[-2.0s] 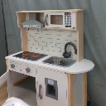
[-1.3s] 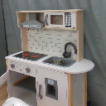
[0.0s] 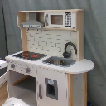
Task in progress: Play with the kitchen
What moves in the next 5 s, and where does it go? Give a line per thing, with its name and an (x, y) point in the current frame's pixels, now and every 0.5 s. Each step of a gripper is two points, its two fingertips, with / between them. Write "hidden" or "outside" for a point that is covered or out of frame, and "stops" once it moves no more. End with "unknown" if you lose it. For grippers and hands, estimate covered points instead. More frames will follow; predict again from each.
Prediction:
gripper: (2, 59)/(8, 61) (5, 53)/(11, 54) (7, 47)/(14, 48) (11, 43)/(17, 43) (15, 39)/(22, 40) (18, 35)/(25, 36) (20, 31)/(28, 32) (23, 29)/(32, 29) (28, 25)/(36, 26) (33, 23)/(41, 23) (41, 24)/(49, 24)

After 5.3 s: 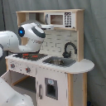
white toy microwave door: (60, 20) (60, 20) (60, 20) (60, 20) (60, 20) (60, 20) (59, 20) (58, 20) (57, 20) stops
gripper: (43, 26)/(51, 26) (43, 24)/(51, 25) (43, 23)/(51, 23) (43, 22)/(51, 23) (44, 22)/(51, 22) (47, 22)/(47, 22) (45, 23)/(45, 23) (44, 23)/(44, 23) (44, 23)/(44, 23) (43, 24)/(43, 24) (39, 24)/(47, 24)

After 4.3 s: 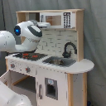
gripper: (43, 24)/(43, 24) (41, 24)/(45, 24) (34, 26)/(43, 27) (25, 31)/(34, 32) (17, 36)/(25, 37) (9, 42)/(18, 43) (4, 48)/(12, 49) outside/(7, 55) outside/(3, 61) outside/(1, 66) outside

